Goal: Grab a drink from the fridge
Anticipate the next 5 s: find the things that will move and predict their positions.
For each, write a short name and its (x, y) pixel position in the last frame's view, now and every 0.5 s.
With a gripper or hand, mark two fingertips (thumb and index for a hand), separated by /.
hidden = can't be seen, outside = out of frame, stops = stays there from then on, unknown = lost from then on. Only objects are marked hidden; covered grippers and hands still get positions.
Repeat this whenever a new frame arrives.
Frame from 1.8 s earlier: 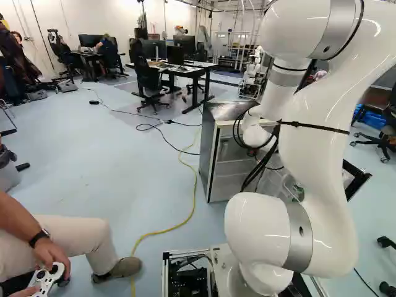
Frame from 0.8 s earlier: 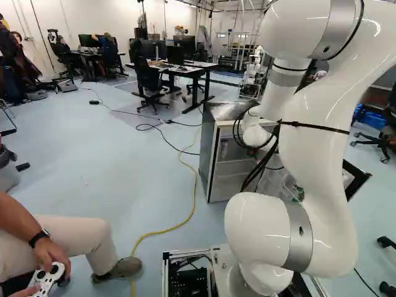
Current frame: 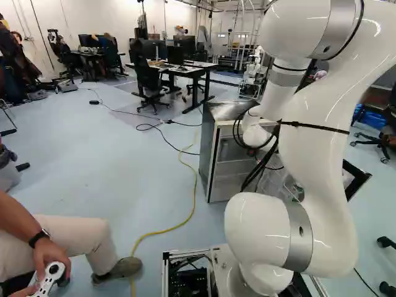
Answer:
hand on the left: (38, 285)/(31, 296) (37, 286)/(31, 296) (37, 286)/(31, 296) (38, 286)/(31, 296) (37, 286)/(31, 296) (38, 287)/(31, 296) (38, 287)/(31, 296) (38, 287)/(31, 296) (37, 287)/(31, 296) (37, 287)/(31, 296) (31, 292)/(30, 296)

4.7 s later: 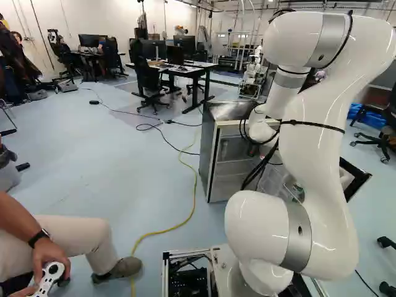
hand on the left: (37, 287)/(31, 296) (27, 296)/(30, 296) (39, 289)/(31, 296) stops
hand on the right: (38, 282)/(67, 278) (40, 280)/(67, 278) (41, 278)/(67, 278) (41, 277)/(67, 278) (41, 277)/(67, 278) (42, 276)/(67, 278) (43, 276)/(67, 278) (44, 275)/(67, 278) (44, 275)/(67, 278) stops
robot's right gripper: (290, 147)/(301, 156) (293, 147)/(304, 156) (295, 149)/(302, 154) (296, 148)/(303, 154) (299, 147)/(306, 153) (301, 146)/(308, 152) (300, 147)/(308, 153) (294, 147)/(303, 153) (286, 147)/(295, 152) (277, 145)/(287, 150) (265, 142)/(274, 146)

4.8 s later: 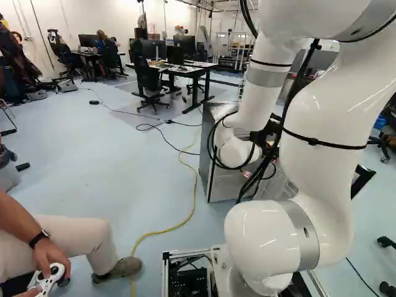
red soda can: (273, 155) (259, 150) (255, 149) (250, 147) hidden hidden hidden hidden hidden hidden hidden
hand on the right: (47, 277)/(67, 278) (45, 278)/(67, 278) (42, 280)/(67, 278) (40, 281)/(67, 278) (39, 281)/(67, 278) (39, 283)/(67, 278) (39, 283)/(67, 278) (40, 282)/(67, 278) (42, 282)/(67, 278) (44, 281)/(67, 277) (45, 279)/(67, 277)
robot's right gripper: (270, 143)/(279, 148) (259, 138)/(268, 142) (254, 136)/(263, 140) (247, 132)/(255, 136) (236, 124)/(245, 127) (226, 120)/(235, 121) (221, 120)/(230, 121) (227, 119)/(236, 119) (233, 111)/(242, 112) (236, 106)/(245, 106) (237, 104)/(246, 104)

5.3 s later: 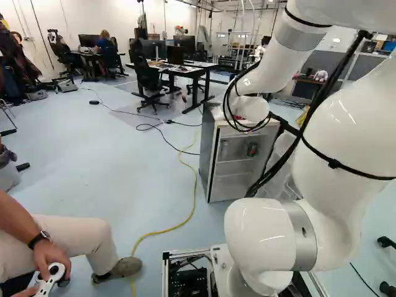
red soda can: (240, 114) (236, 112) (234, 111) stops
hand on the right: (46, 278)/(67, 277) (46, 279)/(67, 277) (45, 279)/(67, 277) (43, 279)/(67, 277) (42, 279)/(67, 277) (40, 279)/(66, 277) (36, 284)/(66, 278) (35, 287)/(66, 278) stops
robot's right gripper: (235, 103)/(244, 104) (232, 103)/(241, 104) (230, 104)/(237, 104) (229, 104)/(236, 104) (228, 104)/(236, 104) (223, 103)/(241, 105) (222, 106)/(245, 107) (228, 109)/(252, 112) (236, 113)/(262, 117) (245, 115)/(272, 121) (254, 118)/(282, 125)

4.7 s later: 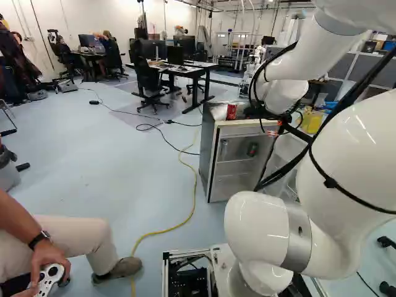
hand on the right: (34, 288)/(66, 280) (34, 287)/(66, 280) (35, 289)/(67, 281) (32, 294)/(65, 284) (18, 296)/(54, 292) (4, 296)/(38, 296) (0, 296)/(30, 296) stops
robot's right gripper: (249, 116)/(276, 122) (259, 119)/(287, 126) (269, 120)/(298, 128) (280, 120)/(310, 129) (290, 121)/(320, 131) (299, 123)/(329, 135) (308, 124)/(338, 138) (317, 125)/(348, 140) (321, 129)/(351, 145) (324, 134)/(352, 151) (323, 140)/(350, 157)

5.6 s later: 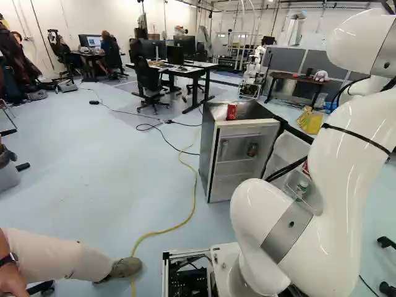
black mini fridge door: (306, 180) (303, 182) (295, 184) (284, 186) (274, 186) (265, 184) (256, 182) (250, 178) (247, 173) (246, 169) (244, 166)
robot's right gripper: (323, 143)/(351, 161) (320, 146)/(348, 165) (312, 147)/(340, 166) (303, 147)/(331, 167) (294, 148)/(322, 167) (284, 149)/(312, 168) (272, 148)/(300, 165) (259, 146)/(286, 161) (247, 143)/(273, 156) (235, 141)/(261, 151) (225, 139)/(250, 148)

